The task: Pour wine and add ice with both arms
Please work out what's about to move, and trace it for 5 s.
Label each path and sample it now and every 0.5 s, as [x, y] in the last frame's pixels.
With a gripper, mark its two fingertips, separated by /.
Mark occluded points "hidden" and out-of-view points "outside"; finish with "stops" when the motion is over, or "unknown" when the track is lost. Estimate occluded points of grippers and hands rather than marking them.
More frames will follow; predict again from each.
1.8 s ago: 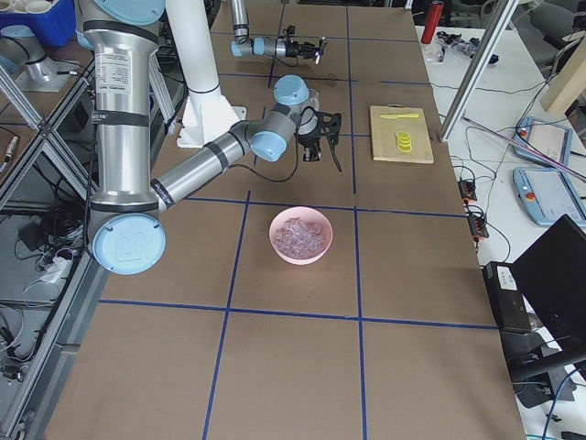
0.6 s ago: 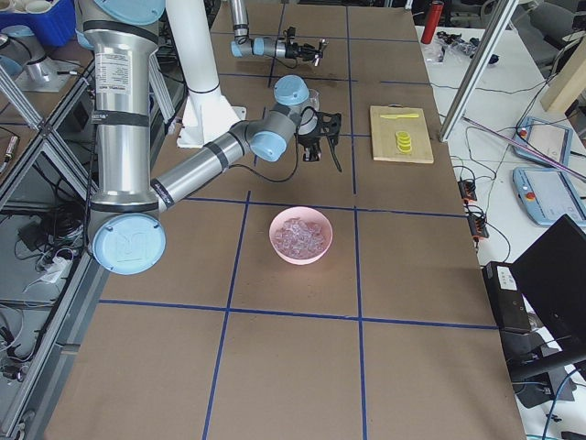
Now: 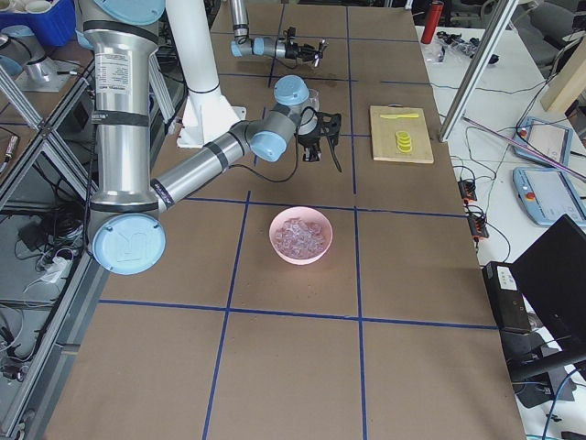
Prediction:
robot's right gripper: [317, 153]/[316, 159] [317, 153]/[316, 159] [318, 152]/[316, 158] [320, 138]/[318, 145] [319, 130]/[318, 136] [318, 128]/[317, 135] [318, 127]/[317, 133] [317, 127]/[316, 133] [317, 127]/[316, 134] [316, 123]/[315, 130] [317, 118]/[316, 124]

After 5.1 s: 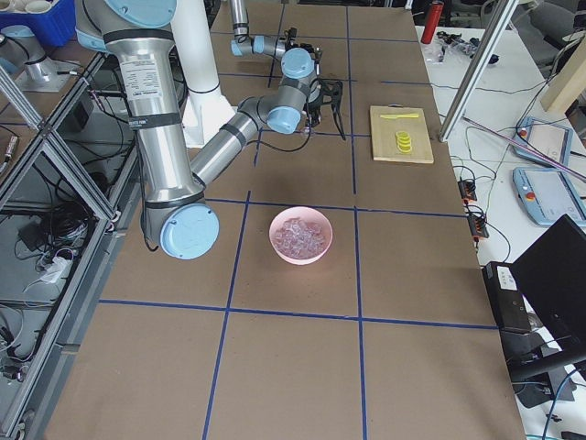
robot's left gripper: [317, 55]/[316, 64] [315, 55]/[312, 66] [308, 57]/[303, 67] [296, 56]/[288, 63] [294, 45]/[287, 51] [293, 36]/[286, 40] [296, 32]/[289, 37] [298, 30]/[291, 35] [299, 29]/[292, 34] [318, 9]/[310, 18] outside/[338, 3]
robot's right gripper: [317, 116]/[316, 123] [318, 110]/[317, 116] [317, 103]/[316, 110] [313, 92]/[312, 98] [311, 84]/[310, 90] [312, 84]/[311, 90] [309, 84]/[308, 89] [308, 82]/[307, 91] [313, 76]/[309, 97] [329, 96]/[327, 117] [345, 140]/[349, 158]

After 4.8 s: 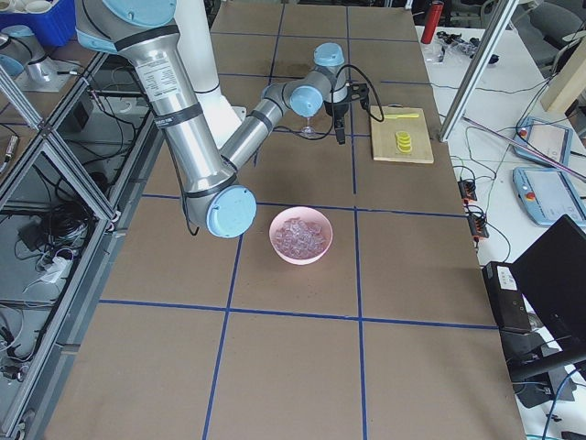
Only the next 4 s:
robot's left gripper: outside/[330, 7] outside outside outside/[329, 0] outside/[321, 1] outside stops
robot's right gripper: [339, 123]/[340, 142] [359, 175]/[367, 196] [363, 243]/[373, 272] [354, 258]/[361, 289] [346, 264]/[350, 296] [342, 269]/[345, 301] [341, 271]/[344, 303] [339, 274]/[342, 306] [338, 277]/[340, 310]

